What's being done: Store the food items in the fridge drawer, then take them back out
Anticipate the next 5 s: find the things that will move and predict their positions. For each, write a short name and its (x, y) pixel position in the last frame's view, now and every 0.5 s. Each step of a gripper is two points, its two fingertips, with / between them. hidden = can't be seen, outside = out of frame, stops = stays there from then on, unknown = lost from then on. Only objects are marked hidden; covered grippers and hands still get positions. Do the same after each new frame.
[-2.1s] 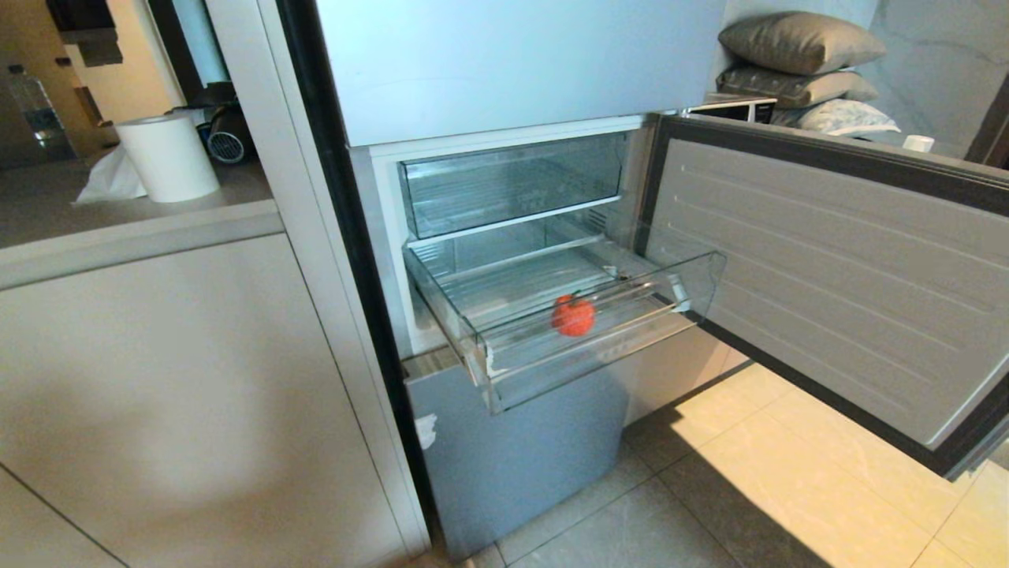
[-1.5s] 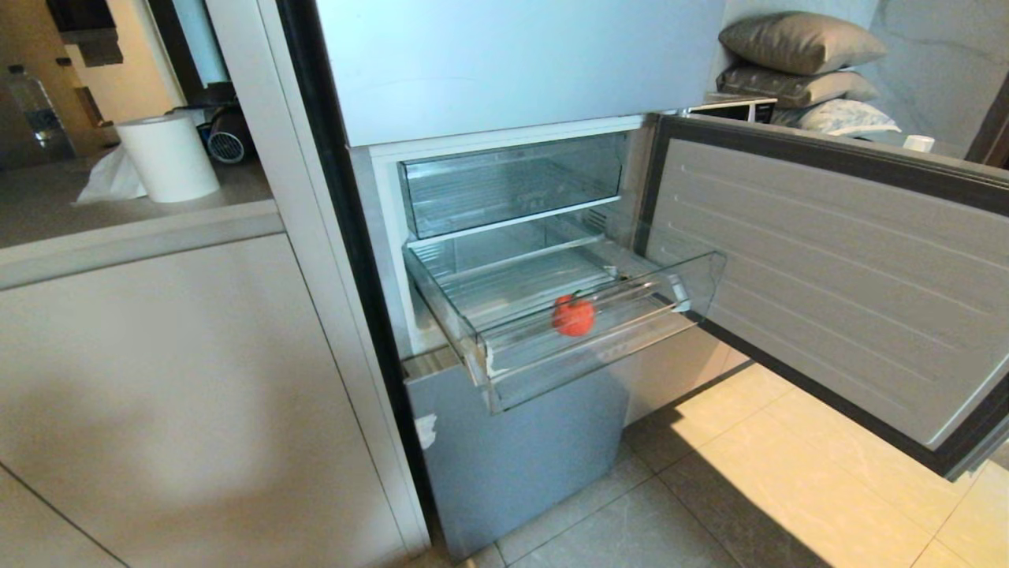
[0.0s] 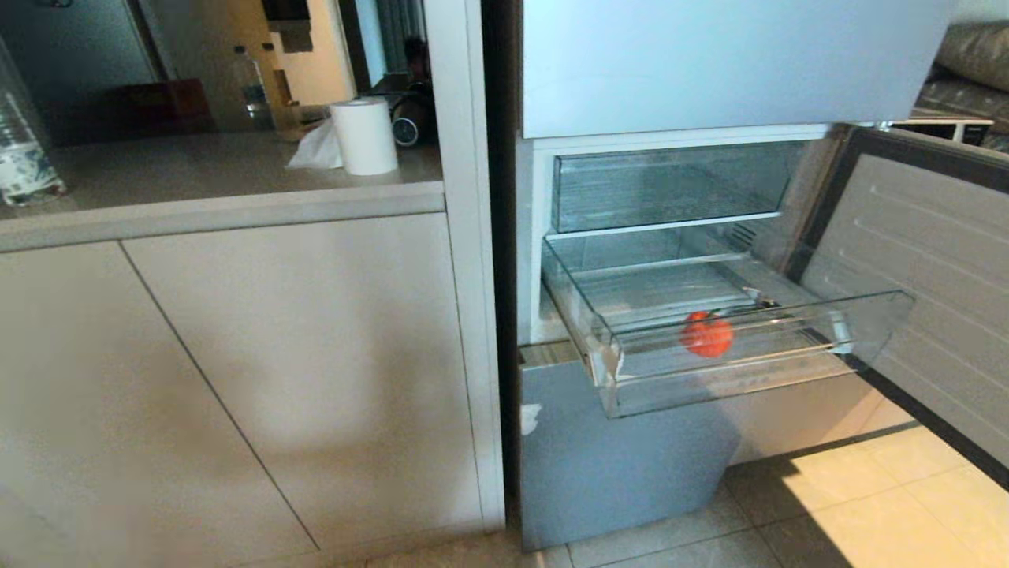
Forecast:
red bell pepper: (706, 334) (723, 337) (739, 361) (765, 406) (763, 417) (751, 440) stops
clear plastic fridge drawer: (698, 319) (715, 322) (732, 343) (754, 384) (752, 396) (743, 421) (740, 428) stops
robot's right gripper: outside outside outside outside outside outside outside outside (892, 435)/(894, 434) (759, 403)/(794, 402) (724, 417)/(775, 415)

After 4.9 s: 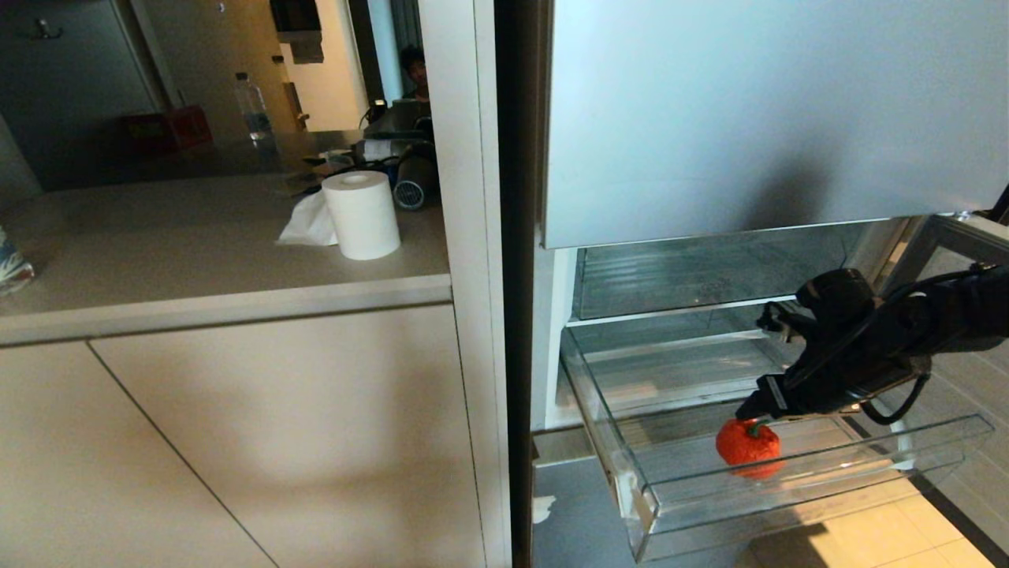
red bell pepper: (747, 447) (749, 447) (750, 446) (746, 429) (743, 412) (767, 377) (900, 385) (966, 480) (1006, 560) hidden hidden
clear plastic fridge drawer: (739, 429) (739, 429) (739, 429) (739, 429) (739, 429) (739, 429) (739, 429) (739, 429) (739, 429) (737, 429) (701, 426)
robot's right gripper: (730, 411)/(778, 409) (711, 431)/(766, 429) (708, 443)/(767, 441) (717, 446)/(759, 444) (713, 411)/(754, 410) (735, 377)/(779, 374) (845, 387)/(903, 376) (1004, 493)/outside outside outside outside

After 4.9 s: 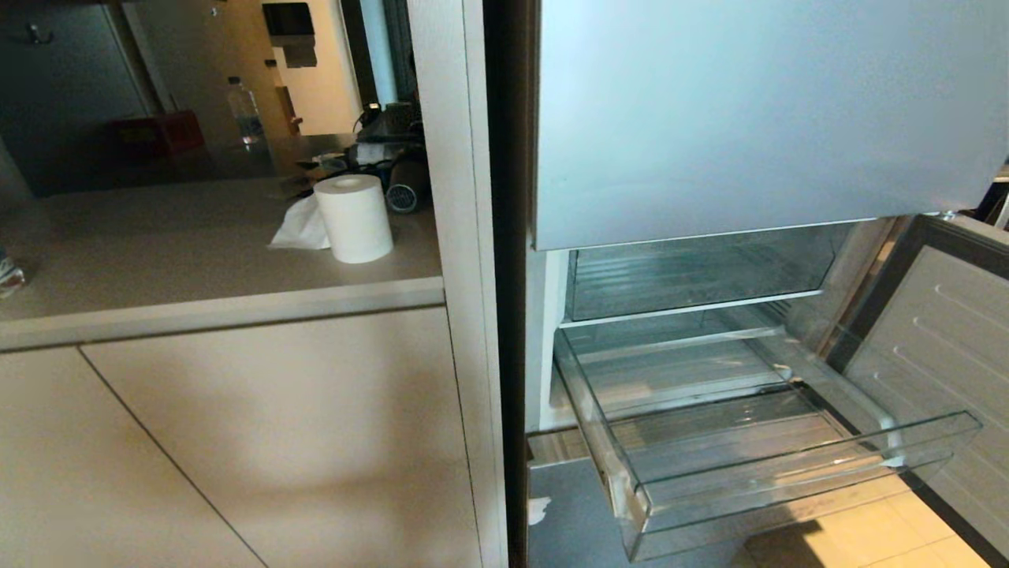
clear plastic fridge drawer: (732, 428) (617, 420) (502, 413) (456, 410) stops
robot's right gripper: outside outside outside outside outside outside outside outside outside outside (1006, 375)/outside

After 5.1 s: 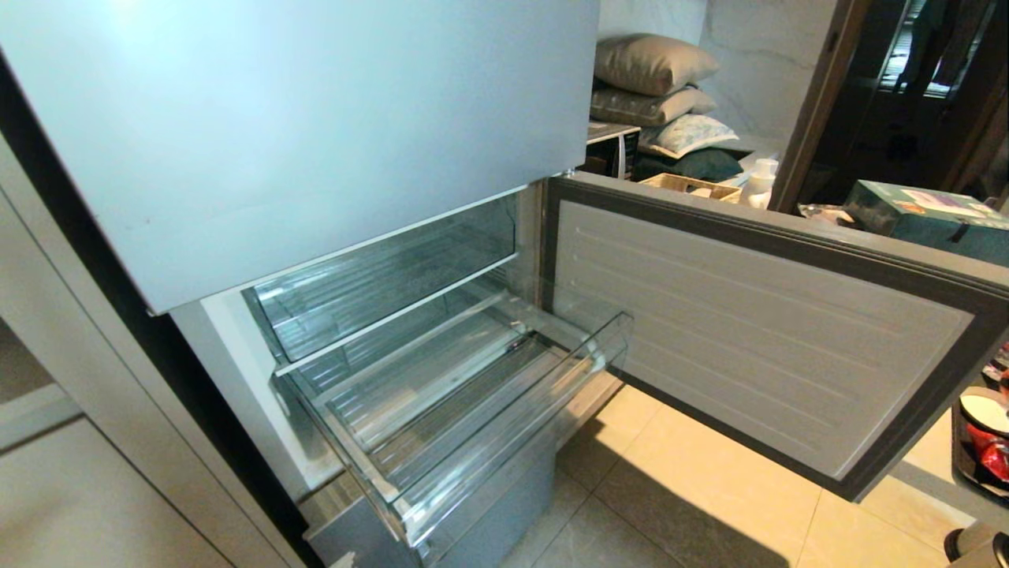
clear plastic fridge drawer: (459, 410) (459, 410) (459, 410) (459, 410) (459, 410) (459, 410) (459, 410) (461, 410) (482, 410) (598, 409) (716, 429)
robot's right gripper: (1002, 375)/outside (972, 375)/outside (962, 378)/outside (965, 373)/outside outside outside outside outside outside stops

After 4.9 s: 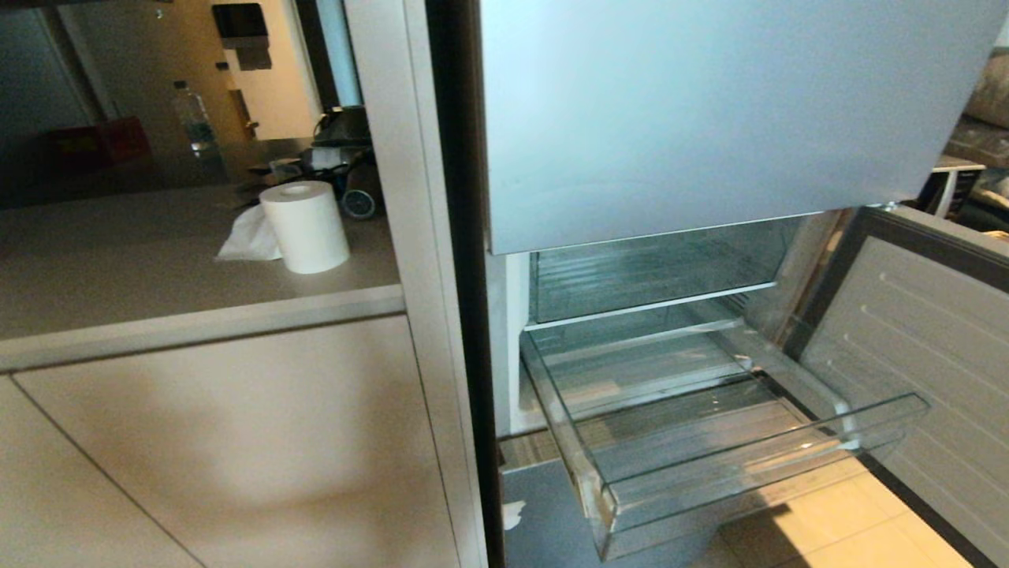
clear plastic fridge drawer: (692, 423) (781, 445) (787, 447) (766, 418) (737, 379) (719, 357) stops
robot's right gripper: outside outside outside (793, 492)/(794, 492) (726, 390)/(727, 391) (763, 409)/(765, 409) (947, 463)/(949, 463) outside outside stops

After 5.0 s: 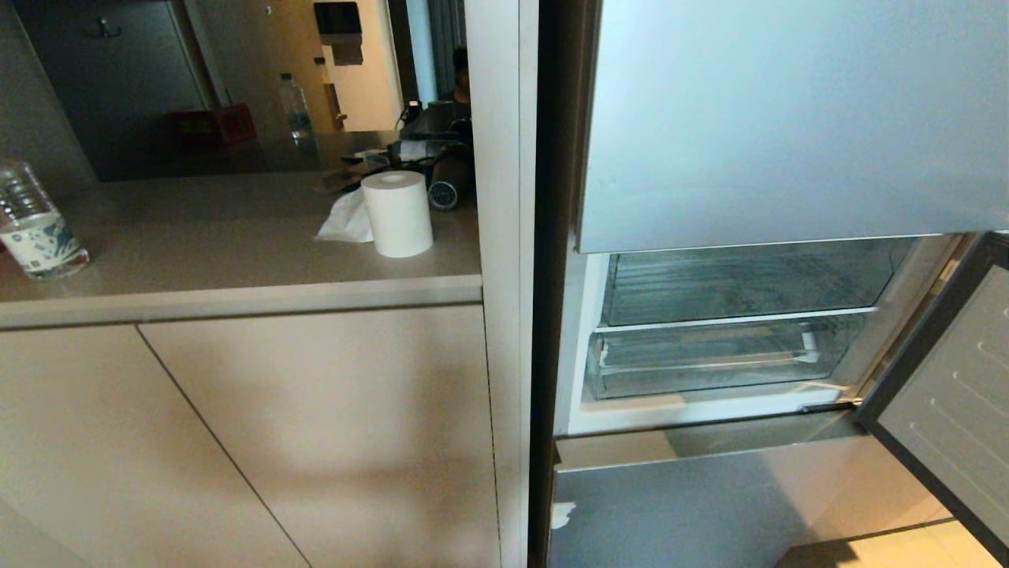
clear plastic fridge drawer: (719, 357) (704, 327) (691, 309) (580, 297) (477, 297) (445, 298) stops
robot's right gripper: outside outside outside outside outside outside outside outside outside outside (977, 288)/(976, 289)

